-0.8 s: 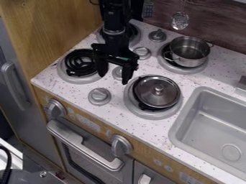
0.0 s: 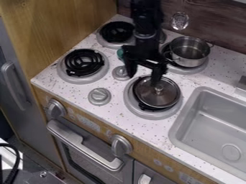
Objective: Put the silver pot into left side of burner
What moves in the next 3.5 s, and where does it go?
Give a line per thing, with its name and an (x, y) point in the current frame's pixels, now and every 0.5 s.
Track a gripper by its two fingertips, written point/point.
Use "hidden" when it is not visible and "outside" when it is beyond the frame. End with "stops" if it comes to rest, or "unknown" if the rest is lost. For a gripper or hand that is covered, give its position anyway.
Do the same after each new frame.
silver pot lid: (158, 92) (158, 92) (158, 91) (155, 92) (149, 92) (138, 73) (109, 53) (87, 55)
black robot gripper: (131, 77)/(154, 85) (148, 83)/(170, 94) (154, 86)/(173, 96) (152, 87)/(164, 94) (145, 87)/(153, 91) (135, 69)/(143, 72) (105, 48)/(113, 50) (83, 52)/(91, 55)

